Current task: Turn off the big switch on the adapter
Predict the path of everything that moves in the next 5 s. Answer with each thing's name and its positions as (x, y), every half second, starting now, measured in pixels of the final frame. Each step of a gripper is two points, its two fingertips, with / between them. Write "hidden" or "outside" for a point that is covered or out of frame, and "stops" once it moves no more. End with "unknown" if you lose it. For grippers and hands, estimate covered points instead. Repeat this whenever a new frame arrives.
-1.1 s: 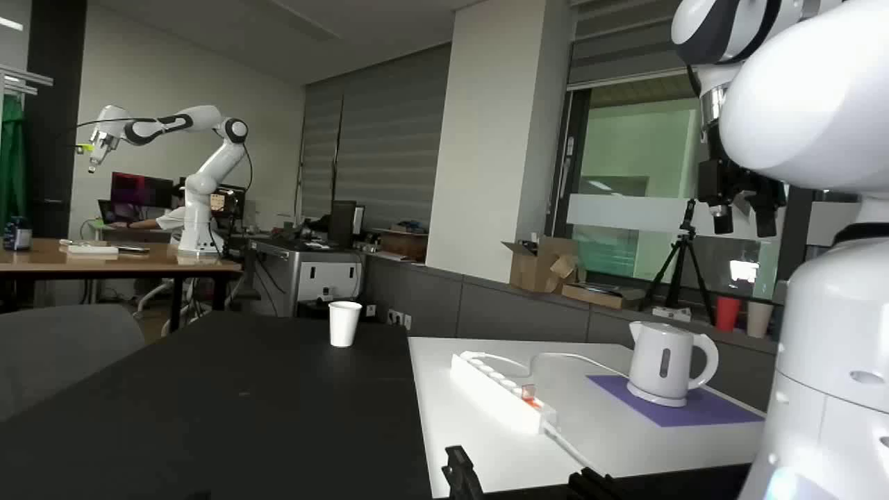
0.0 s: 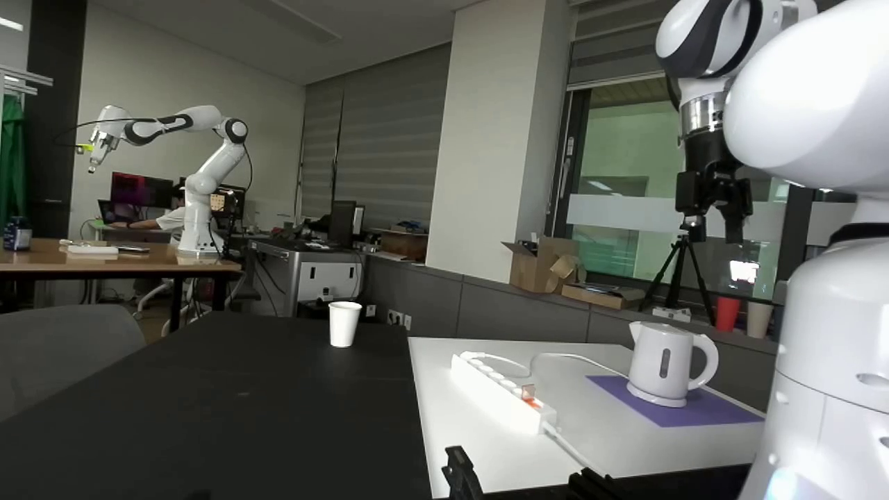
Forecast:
gripper: (730, 243)/(697, 242) (630, 270)/(600, 273) (593, 284)/(562, 289) (594, 282)/(562, 287) (590, 283)/(559, 288) (563, 308)/(540, 312) (539, 345)/(532, 346) (535, 367)/(535, 367) (535, 366)/(535, 366) (541, 378)/(541, 378) (532, 397)/(532, 397)

